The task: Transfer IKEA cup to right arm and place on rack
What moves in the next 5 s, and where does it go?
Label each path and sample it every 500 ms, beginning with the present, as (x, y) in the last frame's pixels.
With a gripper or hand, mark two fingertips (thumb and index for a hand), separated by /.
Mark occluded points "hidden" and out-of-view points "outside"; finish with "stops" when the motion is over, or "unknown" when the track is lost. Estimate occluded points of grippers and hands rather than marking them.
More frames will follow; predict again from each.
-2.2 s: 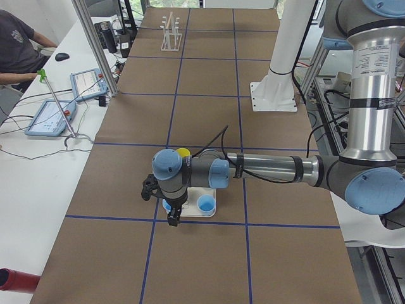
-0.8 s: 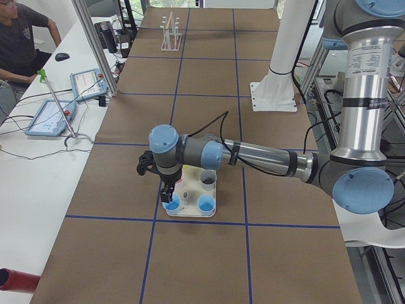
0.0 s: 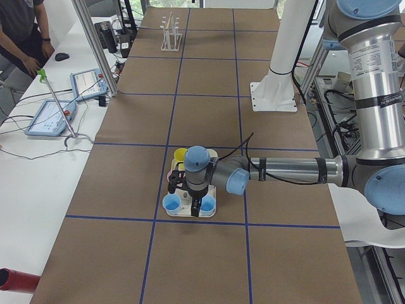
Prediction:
light blue cup: (206, 205) (206, 205) (206, 205) (206, 205) (206, 203) (206, 201) (198, 186) (186, 163) (175, 138) (164, 113) (165, 95)
hand on the right: (44, 54)/(49, 58) (41, 49)/(45, 52) (38, 46)/(43, 48) outside outside outside outside outside outside outside outside
robot's left gripper: (197, 213)/(201, 194) (202, 217)/(206, 200) (205, 216)/(208, 203) (207, 217)/(210, 207) (209, 215)/(209, 213) (206, 209)/(206, 208) (200, 199)/(200, 198) (174, 165)/(174, 164) (164, 132)/(164, 132) (166, 116)/(166, 115) (172, 100)/(172, 100)
robot's right gripper: (193, 4)/outside (190, 1)/outside (188, 0)/outside (187, 1)/outside (187, 2)/outside (188, 3)/outside (187, 2)/outside (187, 3)/outside (184, 5)/(182, 2) (179, 9)/(179, 5) (176, 12)/(177, 10)

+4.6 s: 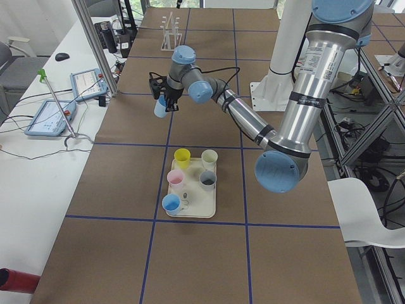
light blue cup: (161, 107) (166, 91) (169, 77) (168, 68) (167, 58) (167, 50) (171, 44) (175, 39) (179, 35) (180, 33) (182, 32)
robot's left gripper: (167, 111)/(167, 111) (174, 96)/(173, 95) (177, 79)/(177, 78) (176, 64)/(175, 63) (172, 58)/(172, 58) (172, 56)/(171, 55) (174, 51)/(174, 51) (182, 43)/(182, 42) (185, 39)/(184, 39) (187, 38)/(187, 37) (188, 36)/(187, 36)
robot's right gripper: (178, 9)/(178, 6) (175, 13)/(177, 12) (175, 21)/(179, 25) (176, 22)/(180, 29) (174, 18)/(180, 28) (177, 21)/(183, 33) (176, 21)/(182, 34) (175, 23)/(182, 35) (176, 26)/(183, 38) stops

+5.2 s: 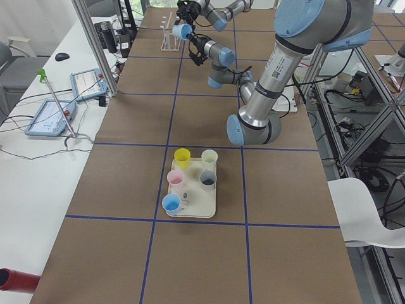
light blue cup: (182, 31) (183, 31) (183, 31) (183, 30) (182, 29) (177, 26) (170, 19) (163, 13) (158, 7) hidden hidden
robot's left gripper: (188, 36)/(187, 36) (188, 37)/(188, 36) (188, 35)/(188, 35) (189, 36)/(189, 35) (193, 39)/(187, 30) (194, 40)/(186, 29) (191, 42)/(184, 29) (188, 50)/(186, 34) (187, 56)/(186, 39) (185, 60)/(185, 45) (185, 62)/(184, 46)
robot's right gripper: (176, 26)/(183, 38) (176, 26)/(183, 38) (176, 26)/(183, 38) (175, 29)/(181, 38) (175, 29)/(180, 38) (168, 24)/(173, 33) (158, 16)/(161, 23) (153, 9)/(156, 12) outside outside outside

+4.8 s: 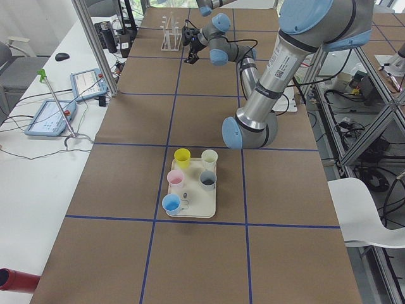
light blue cup: hidden hidden (162, 9) (163, 12) (165, 15) (165, 16) (165, 18) (164, 20) stops
robot's left gripper: (185, 62)/(185, 46) (185, 62)/(185, 46) (185, 62)/(185, 46) (185, 62)/(184, 47) (185, 62)/(184, 47) (185, 63)/(185, 47) (186, 64)/(185, 48) (186, 64)/(185, 48) (186, 64)/(185, 49) (182, 64)/(181, 49) (174, 71)/(175, 57)
robot's right gripper: outside (155, 2)/outside (155, 5)/(159, 0) (156, 9)/(160, 3) (157, 11)/(161, 6) (158, 13)/(162, 8) (158, 14)/(162, 9) (158, 15)/(163, 7) (156, 13)/(161, 6) (153, 5)/(158, 1) (155, 2)/(161, 3)

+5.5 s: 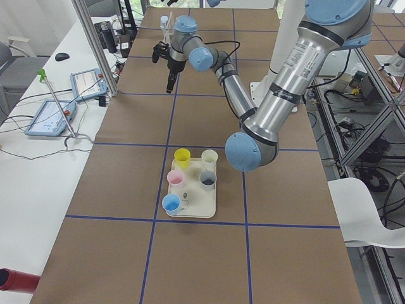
robot's left gripper: (168, 96)/(172, 83) (154, 136)/(162, 121) (146, 177)/(157, 160) (158, 206)/(167, 188) (160, 215)/(169, 196) (160, 218)/(169, 199) (163, 217)/(171, 200) (166, 216)/(173, 202) (168, 217)/(173, 208) (168, 211)/(170, 208) (167, 211)/(170, 207)
robot's right gripper: (162, 2)/(168, 6) (169, 6)/(175, 13) (175, 16)/(181, 22) (179, 21)/(184, 27) (180, 22)/(184, 29) stops

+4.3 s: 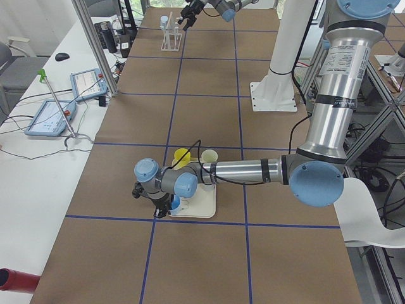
light blue cup: (171, 204) (172, 203) (172, 202) (172, 202) (173, 201) (173, 201) (165, 195) (158, 189) (152, 157) (146, 124) (147, 96)
robot's left gripper: (169, 212)/(170, 209) (168, 211)/(170, 207) (167, 211)/(169, 207) (167, 209)/(170, 205) (167, 208)/(169, 205) (167, 208)/(168, 205) (163, 206)/(163, 206) (153, 196)/(154, 195) (137, 162)/(137, 161) (140, 131)/(140, 131) (150, 100)/(150, 99)

